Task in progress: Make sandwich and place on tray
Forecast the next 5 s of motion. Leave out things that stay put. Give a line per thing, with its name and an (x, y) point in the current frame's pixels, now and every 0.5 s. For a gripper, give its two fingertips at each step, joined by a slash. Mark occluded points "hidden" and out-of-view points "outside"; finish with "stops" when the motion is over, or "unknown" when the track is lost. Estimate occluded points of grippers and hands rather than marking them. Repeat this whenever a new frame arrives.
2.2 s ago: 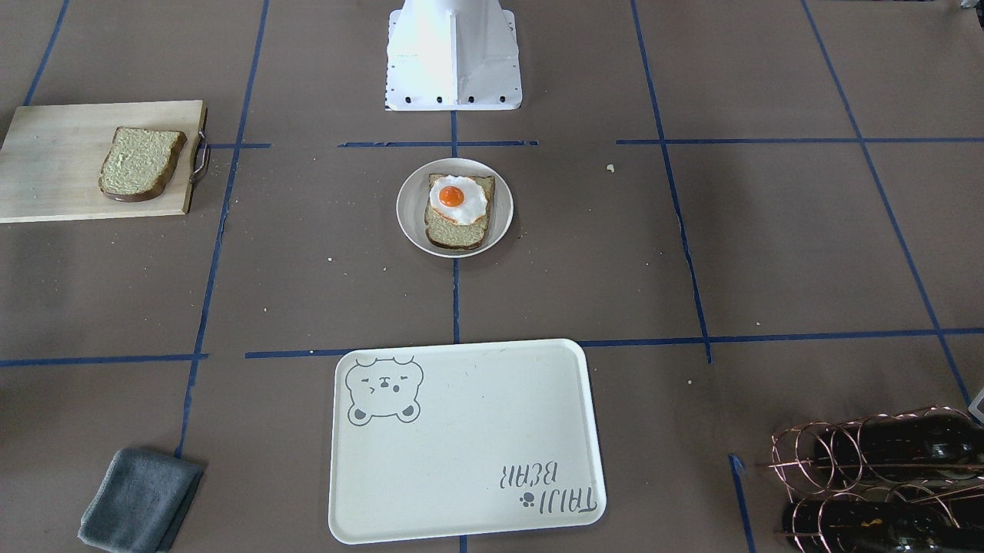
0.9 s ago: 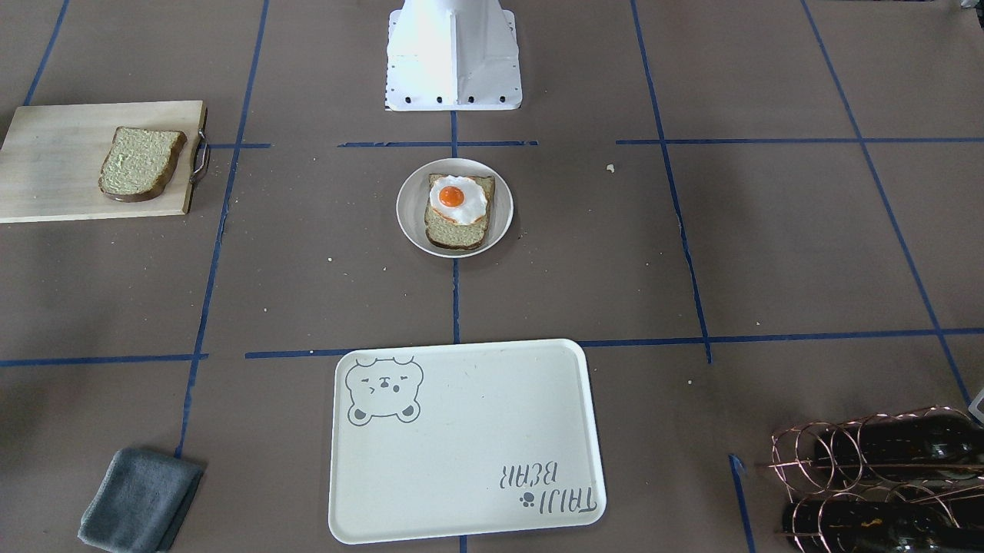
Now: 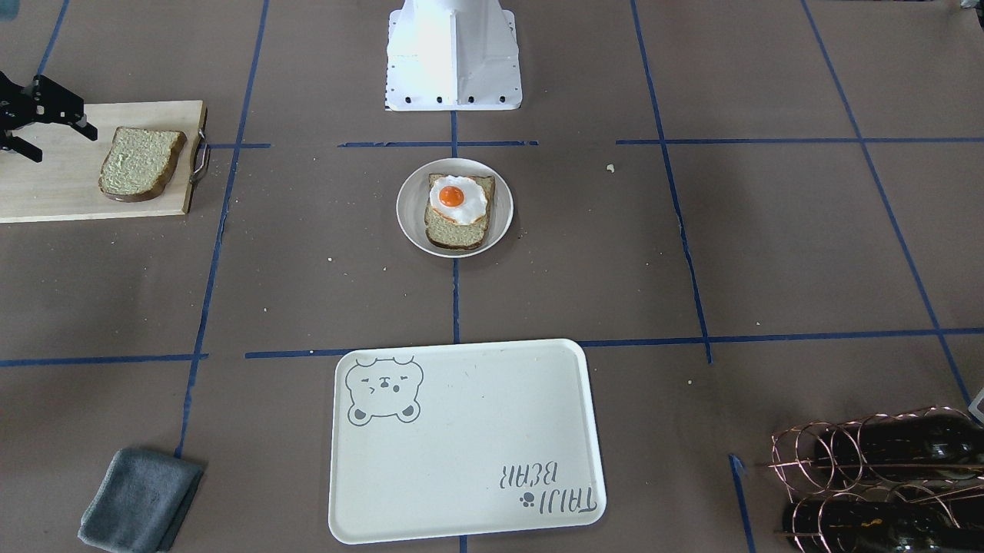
plain bread slice: (141, 163) (141, 163) (141, 163) (141, 163) (141, 163) (141, 163) (146, 163) (180, 159) (234, 159) (351, 175) (438, 191)
robot's right gripper: (94, 137)/(43, 156) (108, 132)/(59, 147) (124, 149)/(86, 153) (128, 156)/(95, 158) (128, 158)/(98, 158) (126, 159)/(104, 159) (122, 159)/(116, 159) (143, 148)/(140, 149) (210, 147)/(209, 148) (328, 166)/(327, 167) (418, 182)/(417, 182)

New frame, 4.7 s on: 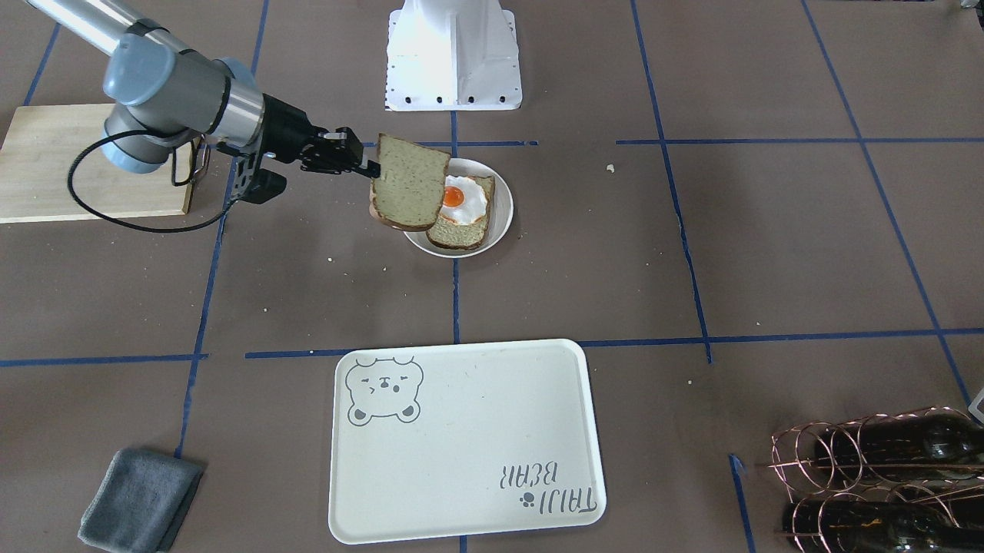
plain bread slice: (409, 183) (459, 197) stops
robot's left gripper: outside outside outside outside outside/(979, 232) (883, 257)/(832, 235) (702, 235)/(657, 218) (599, 223)/(553, 211) (542, 208)/(502, 202) (519, 207)/(500, 204) (512, 207)/(497, 205)
robot's right gripper: (385, 176)/(384, 176) (426, 190)/(425, 190) (430, 190)/(430, 190) (430, 187)/(429, 187) (427, 183)/(402, 191) (350, 227)/(316, 228) (293, 264)/(250, 263) (242, 251)/(186, 257) (191, 241)/(132, 250) stops

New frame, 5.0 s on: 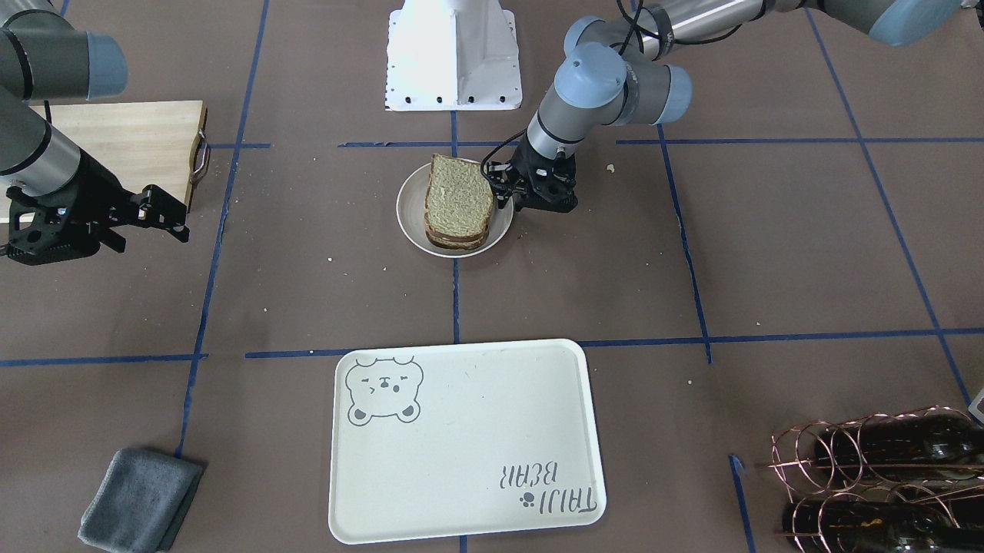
plain bread slice: (460, 198) (460, 198) (455, 204) (447, 213) (451, 270) (458, 340) (471, 418) (471, 426) stops
round white plate: (455, 207) (455, 207) (451, 212) (443, 221) (446, 276) (454, 344) (469, 422) (470, 428) stops
bread slice with fried egg: (458, 210) (458, 210) (454, 215) (447, 224) (450, 277) (457, 342) (470, 418) (470, 424) stops
robot's left gripper: (512, 208)/(497, 205) (511, 210)/(498, 208) (505, 209)/(499, 208) (494, 209)/(491, 209) (497, 235)/(495, 236) (498, 325)/(497, 327) (504, 370)/(502, 372) (507, 373)/(504, 377) (539, 355)/(532, 362) (639, 300)/(628, 301) (832, 281)/(818, 279)
robot's right gripper: (185, 237)/(126, 246) (185, 235)/(126, 244) (183, 229)/(125, 238) (182, 226)/(124, 236) (181, 226)/(123, 235) (180, 226)/(121, 236) (180, 227)/(122, 236) (179, 227)/(120, 235) (179, 226)/(121, 235) (145, 234)/(84, 242) (18, 233)/outside

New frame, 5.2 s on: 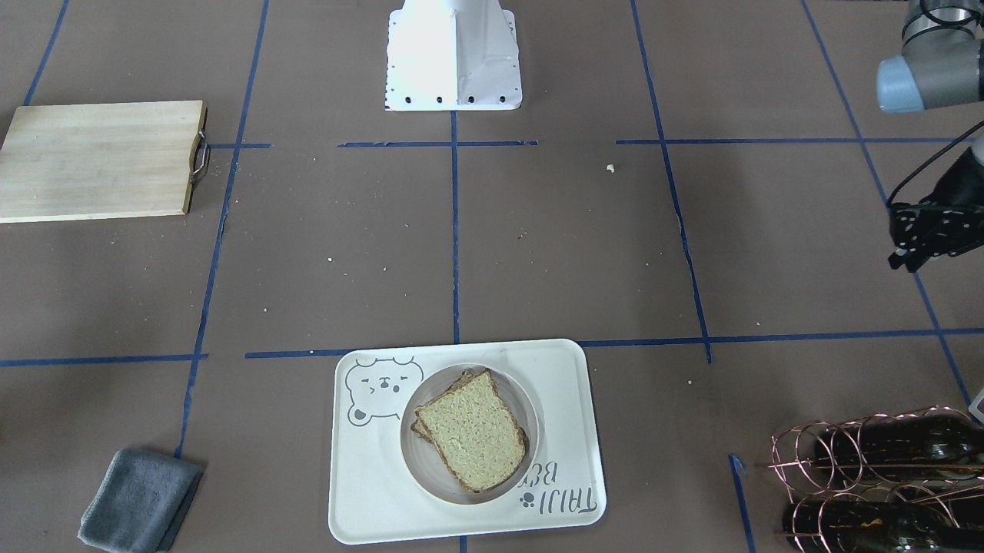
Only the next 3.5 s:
robot's left gripper: (892, 269)/(877, 266) outside outside/(982, 175) outside/(974, 164) outside/(974, 176) outside/(976, 180) outside/(975, 172) outside/(978, 170)

